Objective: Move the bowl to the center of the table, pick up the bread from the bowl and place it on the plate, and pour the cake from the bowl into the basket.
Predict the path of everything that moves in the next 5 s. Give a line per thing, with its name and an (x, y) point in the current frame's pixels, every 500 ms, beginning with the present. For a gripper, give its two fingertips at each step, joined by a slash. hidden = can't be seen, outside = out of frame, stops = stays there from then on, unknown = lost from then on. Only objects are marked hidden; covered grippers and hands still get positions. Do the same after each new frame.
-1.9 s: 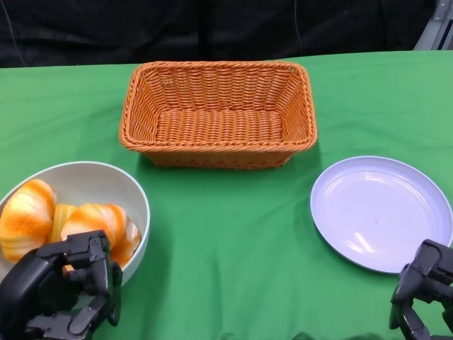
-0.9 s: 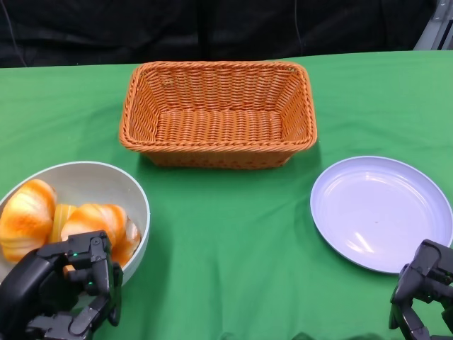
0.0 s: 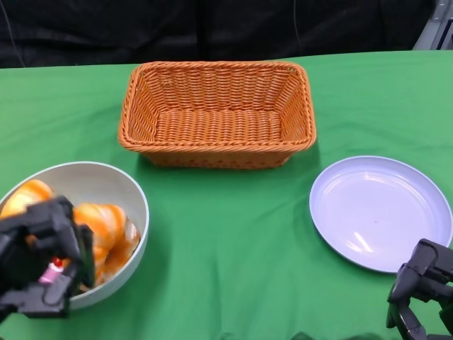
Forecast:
grey bowl: (69, 235) (69, 235) (69, 235) (69, 235) (69, 235) (72, 237) (90, 241) (114, 243) (146, 245) (182, 246) (202, 247)
pale striped ring bread: (98, 246) (98, 246) (98, 246) (98, 246) (98, 246) (101, 247) (121, 251) (145, 252) (175, 251) (209, 250) (228, 250)
golden ring bread: (27, 221) (27, 221) (27, 221) (27, 221) (29, 221) (40, 222) (59, 227) (82, 232) (113, 237) (148, 241) (167, 243)
magenta striped cake: (48, 279) (48, 279) (48, 279) (48, 279) (48, 279) (52, 280) (72, 286) (99, 290) (134, 293) (173, 295) (194, 297)
yellow striped cake: hidden (61, 227) (61, 227) (61, 227) (61, 227) (64, 229) (83, 232) (102, 235) hidden hidden hidden
chocolate striped cake: hidden (65, 262) (65, 262) (65, 262) (65, 262) (69, 263) (88, 268) (114, 270) (147, 272) (183, 272) (203, 272)
salmon pink cake: hidden hidden hidden hidden hidden hidden hidden (127, 246) (148, 246) (182, 246) (201, 246)
left black gripper: (85, 228)/(90, 285) (39, 210)/(42, 172) outside outside (6, 203)/(0, 198) (20, 192)/(17, 179) (35, 193)/(29, 196) (51, 197)/(44, 211) (77, 203)/(71, 220) (110, 210)/(104, 227) (121, 209)/(116, 225)
right black gripper: (403, 266)/(390, 325) (401, 263)/(387, 323) (399, 262)/(386, 322) (396, 264)/(382, 324) stops

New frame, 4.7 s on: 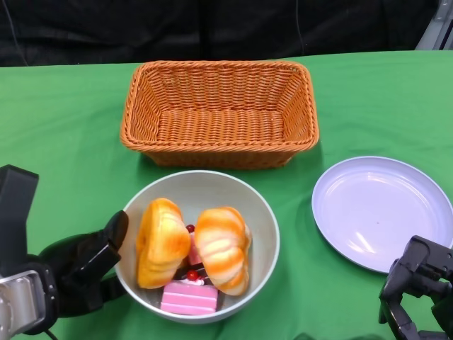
grey bowl: (197, 246) (206, 248) (214, 249) (222, 249) stops
pale striped ring bread: (223, 249) (232, 251) (241, 253) (248, 254) stops
golden ring bread: (161, 243) (170, 243) (179, 243) (186, 243) stops
magenta striped cake: (189, 296) (197, 297) (205, 298) (211, 299) stops
chocolate striped cake: (198, 272) (206, 273) (214, 273) (220, 273) stops
salmon pink cake: (196, 246) (204, 247) (212, 247) (219, 248) stops
left black gripper: (123, 212)/(118, 230) (120, 206)/(115, 222) (118, 200)/(113, 214) (116, 197)/(110, 198) (113, 210)/(104, 174) (97, 227)/(118, 222) (92, 224)/(108, 222) (90, 225)/(106, 223) (92, 227)/(107, 225) stops
right black gripper: (396, 263)/(382, 322) (396, 263)/(382, 322) (396, 263)/(382, 322) (396, 264)/(382, 322) (397, 269)/(384, 316) (390, 294)/(380, 285) (346, 306)/(320, 253) (300, 292)/(265, 223) (280, 279)/(244, 214) (267, 268)/(233, 211) (256, 275)/(219, 212)

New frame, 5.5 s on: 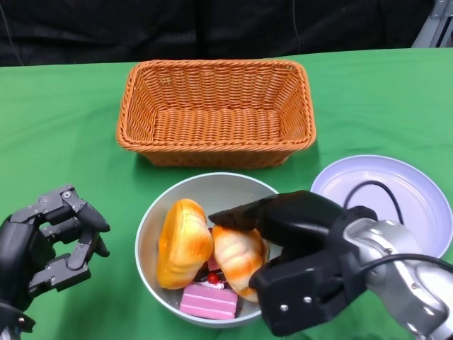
pale striped ring bread: (241, 259) (238, 257) (234, 254) (241, 249) (252, 219) (312, 202) (384, 191) (398, 203) (386, 214) (380, 213) (366, 205)
lavender plate: (382, 214) (382, 214) (382, 214) (382, 214) (382, 214) (382, 214) (382, 214) (382, 214) (382, 214) (382, 209) (380, 201)
chocolate striped cake: (219, 274) (218, 273) (217, 271) (224, 269) (229, 269) stops
left black gripper: (95, 230)/(109, 229) (94, 232)/(108, 232) (93, 232)/(108, 233) (93, 233)/(108, 234) (93, 233)/(107, 233) (92, 232)/(106, 232) (92, 231)/(105, 231) (90, 230)/(103, 230) (89, 233)/(101, 233) stops
right black gripper: (250, 282)/(209, 217) (242, 281)/(204, 221) (230, 278)/(202, 223) (232, 268)/(212, 222) (240, 235)/(225, 182) (296, 214)/(291, 160) (365, 199)/(370, 144) (379, 209)/(383, 160) (370, 223)/(367, 174) (363, 226)/(360, 171) (355, 224)/(352, 161)

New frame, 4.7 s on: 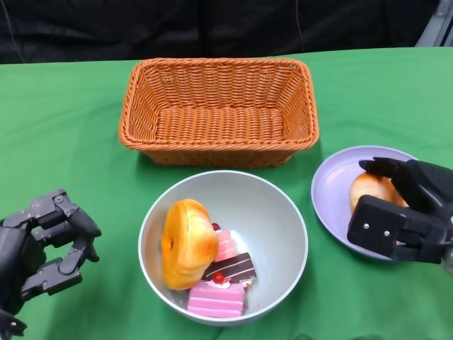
grey bowl: (223, 248) (223, 248) (223, 248) (223, 248) (223, 248) (214, 244) (207, 248) (202, 254) (200, 258) stops
pale striped ring bread: (379, 207) (357, 204) stops
golden ring bread: (189, 244) (189, 244) (189, 244) (189, 244) (189, 244) (183, 233) (181, 233) (180, 234) (186, 232) (192, 217) (211, 200)
magenta striped cake: (216, 297) (216, 297) (216, 297) (216, 297) (216, 297) (210, 290) (192, 293) (177, 296) (171, 296) stops
chocolate striped cake: (230, 269) (230, 269) (230, 269) (230, 269) (230, 269) (223, 268) (215, 275) (207, 283) (203, 286) stops
salmon pink cake: (219, 245) (219, 245) (219, 245) (219, 245) (219, 245) (215, 240) (212, 243) (209, 250) (208, 256) stops
left black gripper: (88, 234)/(101, 234) (89, 235)/(101, 235) (91, 237)/(104, 237) (92, 236)/(105, 235) (94, 229)/(104, 229) (88, 224)/(96, 220) (84, 224)/(95, 220) (81, 225)/(95, 220) (80, 225)/(95, 220) stops
right black gripper: (361, 224)/(359, 164) (350, 224)/(348, 159) (326, 227)/(319, 152) (241, 263)/(210, 181) (214, 288)/(169, 226) (202, 273)/(157, 215) (196, 265)/(156, 220) (189, 258)/(155, 227) (191, 247)/(161, 219) (200, 228)/(177, 191) (225, 211)/(210, 168)

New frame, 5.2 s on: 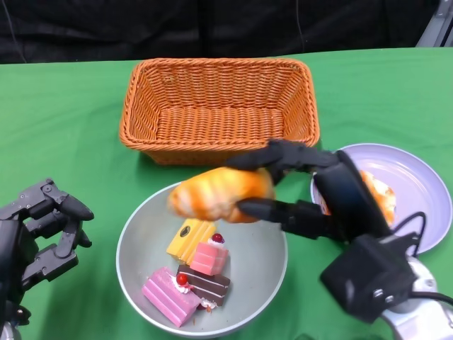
golden ring bread: (222, 195) (309, 174) (380, 159) (404, 167) (417, 180) (424, 187) stops
left black gripper: (78, 222)/(93, 217) (75, 221)/(91, 217) (73, 220)/(89, 216) (71, 218)/(87, 214) (70, 217)/(86, 214) (70, 217)/(85, 214) (70, 217)/(86, 214) (70, 218)/(86, 214) (70, 221)/(86, 218) stops
right black gripper: (237, 205)/(225, 163) (323, 176)/(322, 139) (398, 153)/(405, 124) (423, 156)/(432, 136) (431, 168)/(442, 151) (437, 174)/(450, 158) (440, 173)/(451, 157) (440, 174)/(449, 152) (438, 185)/(449, 148) (438, 193)/(450, 149) (439, 199)/(452, 156)

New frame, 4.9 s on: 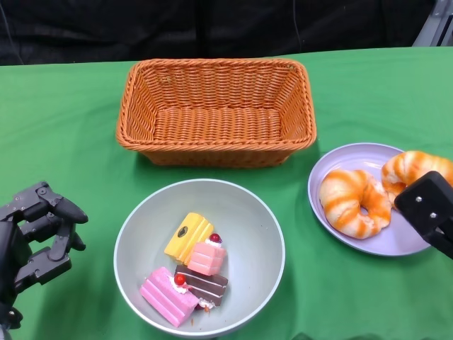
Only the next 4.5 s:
left black gripper: (71, 223)/(87, 220) (72, 224)/(88, 221) (72, 225)/(89, 222) (74, 225)/(90, 223) (78, 233)/(97, 226) (93, 268)/(123, 240) (108, 303)/(149, 254) (128, 322)/(169, 280) (143, 319)/(171, 304) (148, 316)/(172, 308)
right black gripper: (439, 198)/(452, 154) (444, 201)/(449, 166) (448, 207)/(447, 177) (452, 220)/(452, 186) outside outside outside (367, 231)/(356, 219) (366, 231)/(355, 220) (360, 232)/(350, 220)

